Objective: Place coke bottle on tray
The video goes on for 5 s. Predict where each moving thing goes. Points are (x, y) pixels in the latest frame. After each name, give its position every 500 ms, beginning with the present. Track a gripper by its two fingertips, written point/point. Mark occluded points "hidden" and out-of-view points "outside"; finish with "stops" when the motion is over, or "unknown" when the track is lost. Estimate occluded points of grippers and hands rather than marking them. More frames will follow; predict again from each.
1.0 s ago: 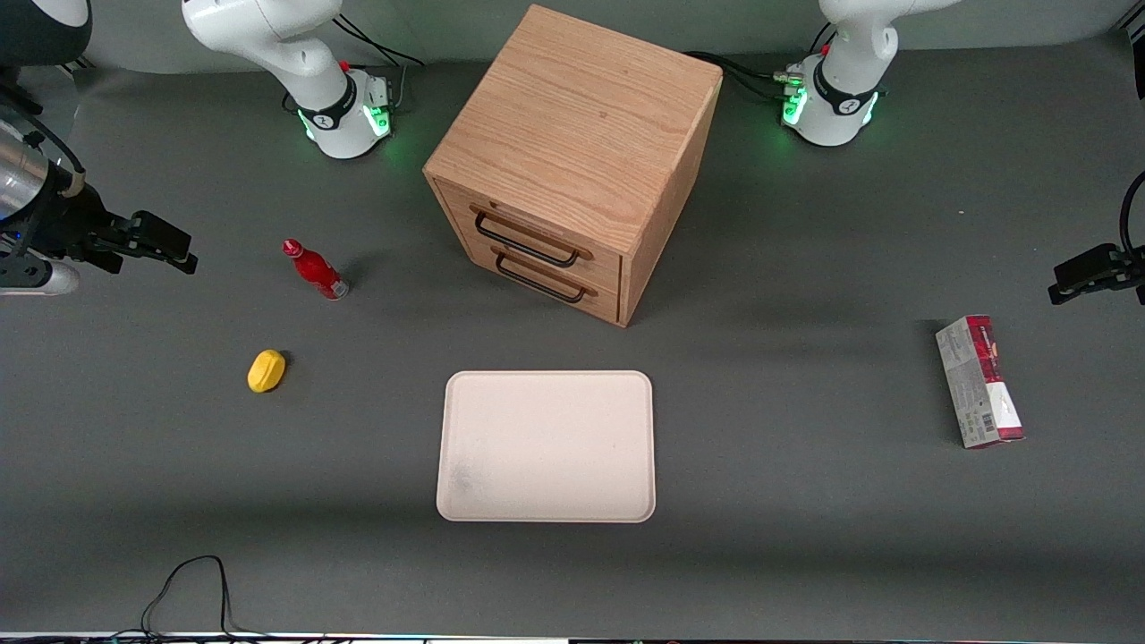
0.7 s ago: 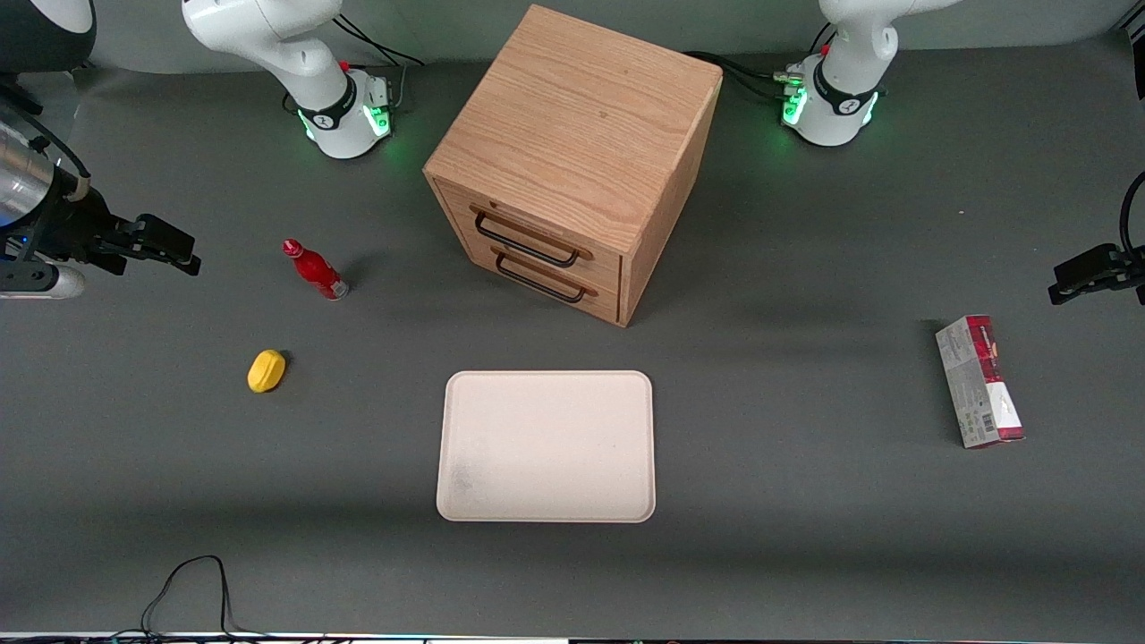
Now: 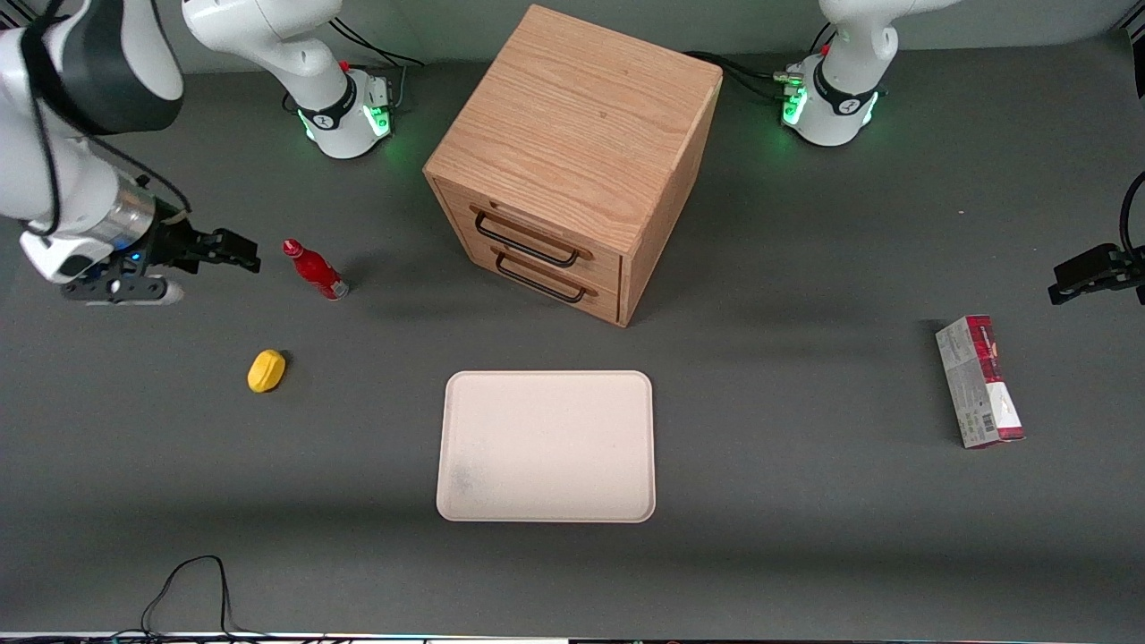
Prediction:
red coke bottle: (317, 270) (317, 270) (317, 270) (317, 270) (313, 274) (306, 282) (298, 290) (268, 309) (262, 340) (320, 386) (385, 434)
gripper: (199, 267)/(256, 266) (252, 257)/(302, 253) (279, 259)/(326, 254) (265, 258)/(312, 255) (267, 259)/(312, 255) (288, 260)/(305, 259) (277, 270)/(294, 270) (234, 292)/(255, 293) (202, 315)/(227, 316) (293, 379)/(318, 378) (405, 446)/(427, 446)

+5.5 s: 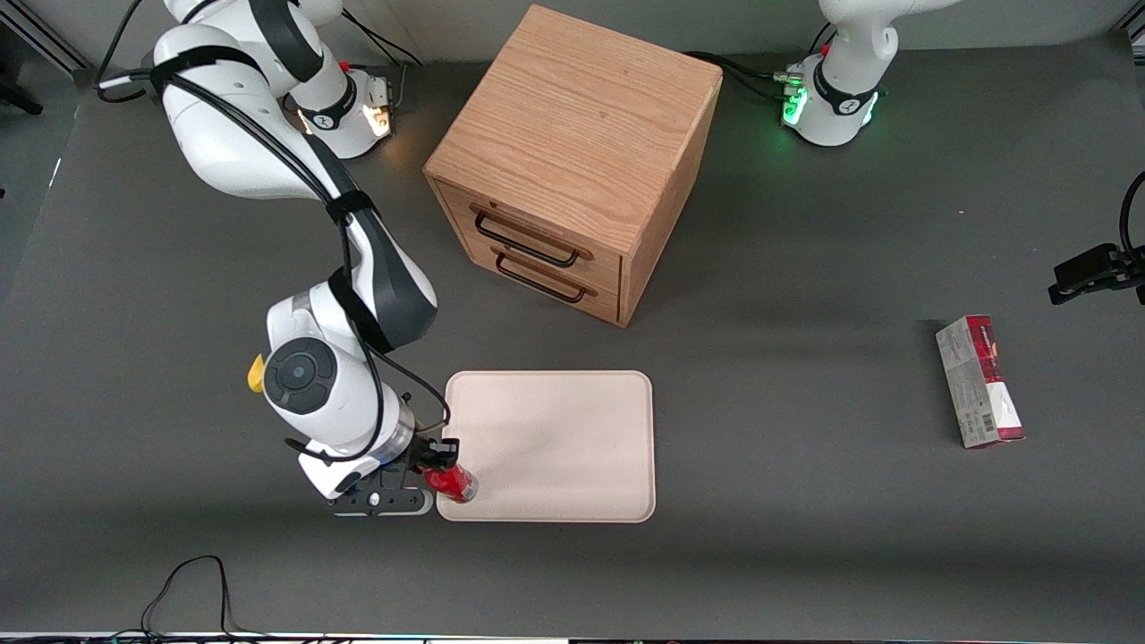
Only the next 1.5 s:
gripper: (423, 468)/(444, 468) (434, 472)/(456, 471) (414, 480)/(469, 480) (353, 457)/(414, 462)

